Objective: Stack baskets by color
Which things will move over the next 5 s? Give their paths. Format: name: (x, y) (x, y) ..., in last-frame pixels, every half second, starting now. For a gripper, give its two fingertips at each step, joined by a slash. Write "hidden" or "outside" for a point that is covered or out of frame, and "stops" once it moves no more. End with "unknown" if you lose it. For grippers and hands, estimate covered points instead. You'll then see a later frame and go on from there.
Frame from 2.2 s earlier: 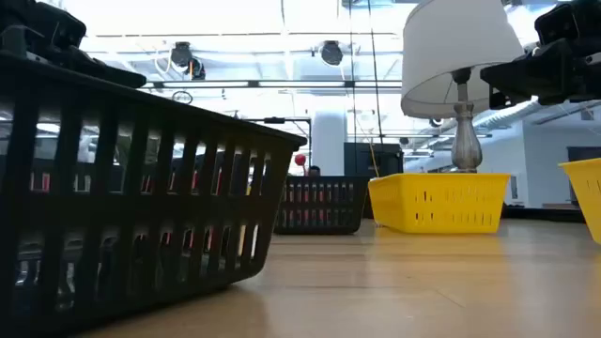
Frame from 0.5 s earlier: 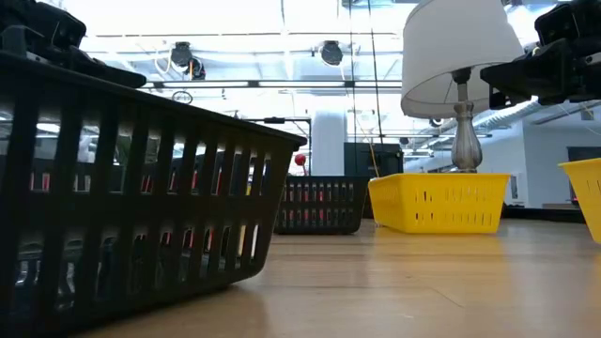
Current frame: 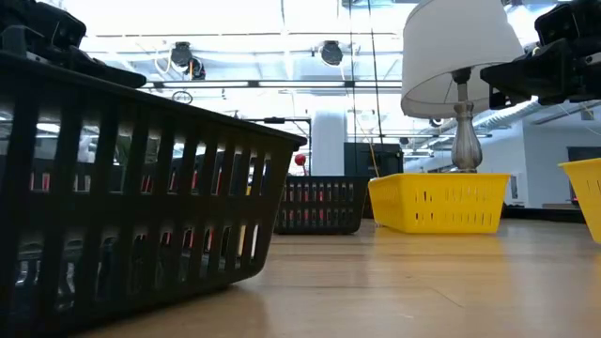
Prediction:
robot's left gripper: (144, 82)/(142, 81) (144, 82)/(142, 81) (144, 82)/(142, 81) (144, 79)/(142, 78) (138, 41)/(138, 41) outside outside outside outside outside outside
robot's right gripper: (488, 91)/(488, 91) (488, 91)/(488, 91) (488, 91)/(488, 91) (488, 90)/(488, 90) (487, 78)/(487, 78) (483, 78)/(483, 78) (485, 85)/(485, 85) (480, 40)/(480, 40) outside outside outside

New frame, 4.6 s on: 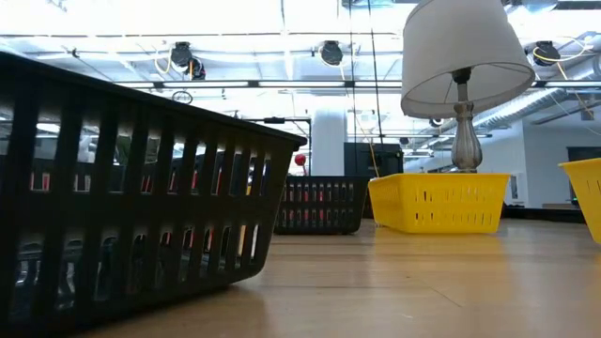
yellow plastic basket: (199, 208) (199, 208) (199, 208) (199, 208) (199, 208) (199, 208) (199, 208) (199, 208) (199, 208) (207, 191) (226, 147)
robot's left gripper: outside outside (194, 3)/(194, 2) (211, 38)/(209, 35) (209, 75)/(208, 74) (204, 116)/(202, 119) (200, 152)/(199, 159) (203, 172)/(200, 184) (204, 187)/(201, 195) (206, 189)/(206, 190) (209, 142)/(208, 143)
robot's right gripper: outside outside outside outside outside outside outside (373, 5)/(373, 5) (373, 5)/(373, 5) (374, 6)/(374, 6) outside

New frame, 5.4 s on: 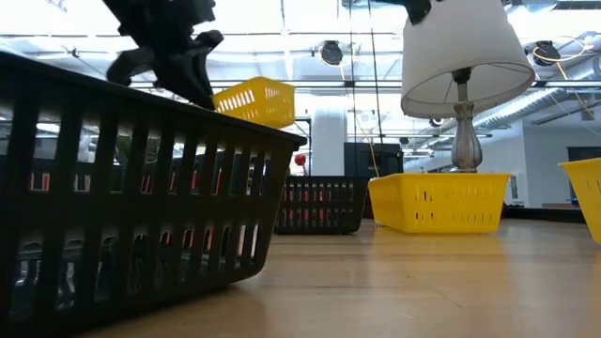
yellow plastic basket: (241, 112) (254, 87) (261, 75) (274, 64) (290, 61) (305, 58) (352, 40) (399, 22) (429, 7) (433, 1) (435, 15)
robot's left gripper: (215, 108)/(214, 109) (224, 90)/(223, 90) (221, 84)/(219, 85) (236, 79)/(235, 80) (237, 76)/(236, 77) (260, 48)/(255, 54) (269, 8)/(259, 23) outside outside outside (226, 1)/(221, 0)
robot's right gripper: outside outside (284, 5)/(284, 7) (278, 41)/(275, 39) (297, 58)/(292, 55) (305, 62)/(305, 62) (324, 56)/(324, 56) outside outside outside outside

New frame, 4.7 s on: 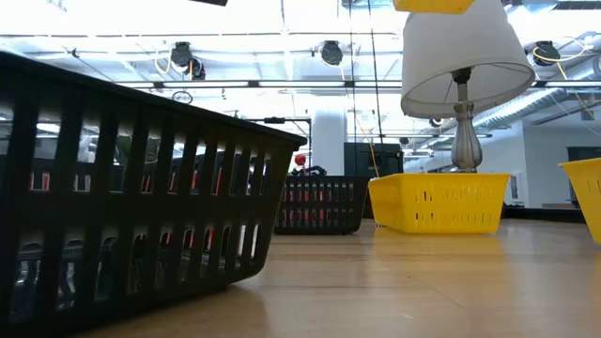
yellow plastic basket: (434, 2) (435, 24) (437, 46) (437, 71) (432, 107) (428, 144) (428, 144) (429, 144) (433, 151) (441, 191) (441, 196)
robot's right gripper: outside outside outside (437, 68)/(437, 68) (428, 132)/(428, 132) (424, 145)/(424, 145) (424, 145)/(424, 145) (425, 145)/(425, 145) (428, 151)/(427, 150) (437, 169)/(428, 164) (438, 159)/(427, 155)

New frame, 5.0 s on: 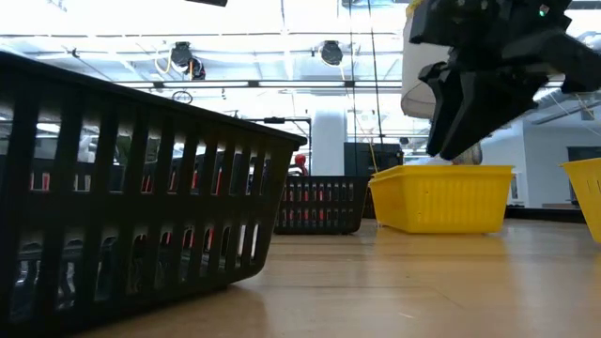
black plastic basket: (130, 192) (130, 192) (130, 192) (130, 192) (130, 192) (130, 192) (130, 192) (135, 130) (183, 27) (267, 27) (320, 39)
robot's left gripper: (226, 1)/outside (226, 1)/outside (226, 3)/outside outside outside outside outside outside outside outside (274, 27)/(272, 28)
robot's right gripper: (438, 159)/(427, 155) (418, 72)/(413, 74) (397, 63)/(397, 63) (394, 59)/(394, 60) (395, 54)/(393, 58) (393, 48)/(391, 53) (393, 47)/(390, 52) (388, 40)/(385, 46) (392, 31)/(387, 38) outside outside

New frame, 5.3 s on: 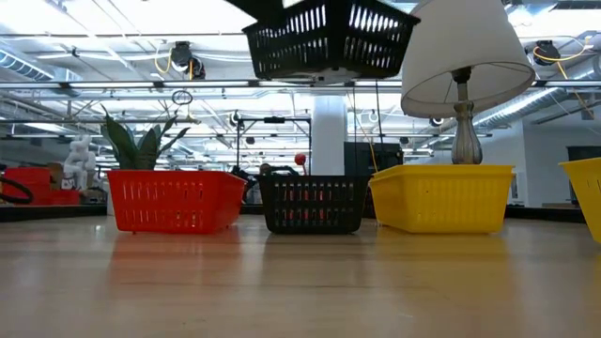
black plastic basket: (332, 38) (331, 54) (337, 52) (341, 62) (336, 56) (330, 45) (306, 81) (311, 102) (310, 119) (311, 142) (315, 154)
robot's left gripper: (279, 30)/(278, 30) (279, 42)/(276, 43) (278, 42)/(277, 42) (290, 10)/(278, 28) outside outside (204, 9)/(203, 12) (186, 35)/(186, 39) (188, 35)/(185, 33) stops
robot's right gripper: outside (376, 26)/(362, 30) (371, 29)/(370, 29) (358, 24)/(357, 24) (339, 10)/(339, 11) outside (294, 39)/(294, 39) (308, 64)/(308, 64) (308, 94)/(308, 94) (307, 119)/(307, 119) (309, 132)/(309, 130)

